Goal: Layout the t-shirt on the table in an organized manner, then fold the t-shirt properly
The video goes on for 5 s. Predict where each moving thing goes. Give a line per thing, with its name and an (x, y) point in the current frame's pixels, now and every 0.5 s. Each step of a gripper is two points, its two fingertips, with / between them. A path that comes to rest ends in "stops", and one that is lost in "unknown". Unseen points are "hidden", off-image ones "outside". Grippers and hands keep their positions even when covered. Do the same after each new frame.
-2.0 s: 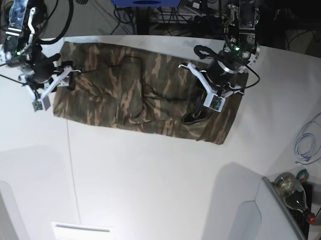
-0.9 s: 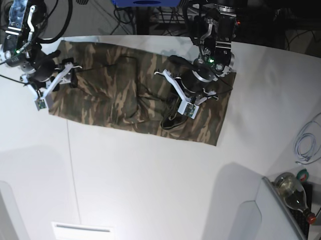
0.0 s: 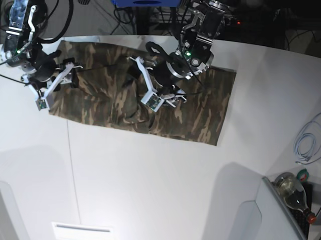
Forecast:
camouflage t-shirt: (141, 92) (141, 92) (141, 92) (138, 92) (127, 92) (113, 95) (119, 97) (126, 97) (128, 97) (133, 96) (138, 95)
robot's left gripper: (148, 103)/(127, 88) (226, 107)/(226, 107) (257, 113)/(257, 113) (221, 114)/(221, 114) (204, 112)/(204, 112) (179, 104)/(179, 104) (159, 103)/(159, 103) (159, 102)/(159, 102) (169, 105)/(169, 105) (209, 96)/(209, 96) (239, 84)/(239, 84)
robot's right gripper: (75, 90)/(59, 92) (43, 107)/(28, 103) (56, 87)/(41, 79) (81, 85)/(64, 81) (72, 86)/(71, 86) (58, 109)/(57, 109) (97, 111)/(96, 111) (125, 110)/(124, 110) (128, 108)/(127, 108) (134, 104)/(133, 104) (146, 101)/(142, 100)

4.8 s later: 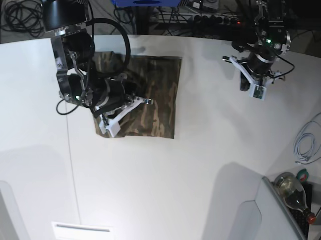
camouflage t-shirt: (136, 95) (141, 95) (145, 95) (150, 94) (154, 93) (156, 92) stops
robot's left gripper: (242, 88)/(242, 88) (214, 91)/(214, 91) (186, 96)/(186, 96) (192, 93)/(192, 93) (200, 92)/(200, 92) (274, 96)/(274, 96) (287, 86)/(287, 86) (286, 82)/(286, 82) (285, 83)/(285, 83) (285, 79)/(285, 79) (298, 77)/(298, 77)
robot's right gripper: (139, 103)/(138, 103) (160, 103)/(144, 99) (181, 97)/(164, 97) (193, 105)/(175, 104) (205, 99)/(187, 100) (204, 110)/(185, 112) (207, 108)/(188, 112) (209, 104)/(191, 112) (211, 94)/(193, 103) (221, 95)/(200, 103) (151, 133)/(150, 133)

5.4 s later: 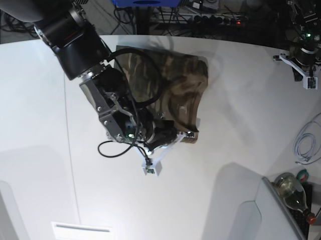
camouflage t-shirt: (156, 92) (156, 93) (155, 93) (154, 93) (154, 94) (154, 94) (154, 94) (151, 90) (157, 90) (157, 93) (143, 92)
robot's left gripper: (297, 78)/(297, 78) (297, 79)/(297, 79) (247, 102)/(246, 102) (201, 92)/(201, 92) (201, 103)/(201, 103) (214, 116)/(214, 116) (222, 115)/(197, 113) (200, 114)/(177, 109) (182, 113)/(179, 110) (145, 119)/(145, 114) (131, 116)/(131, 112)
robot's right gripper: (169, 143)/(169, 143) (156, 132)/(156, 132) (144, 131)/(144, 131) (112, 128)/(112, 128) (126, 107)/(126, 107) (118, 109)/(118, 108) (80, 106)/(79, 106) (78, 106)/(78, 106) (53, 106)/(52, 106) (43, 103)/(43, 102) (41, 95)/(40, 95)

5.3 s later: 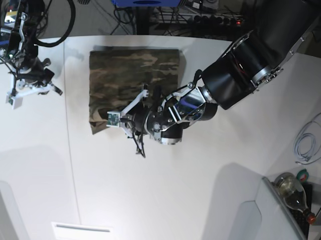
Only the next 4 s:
robot's left gripper: (126, 118)/(126, 113) (125, 121)/(126, 116) (120, 131)/(122, 111) (128, 153)/(131, 127) (187, 85)/(187, 85) outside outside outside outside
robot's right gripper: (44, 95)/(43, 94) (43, 95)/(43, 95) (44, 95)/(43, 95) (42, 95)/(42, 95) (29, 39)/(29, 39) outside outside outside (79, 3)/(79, 3)

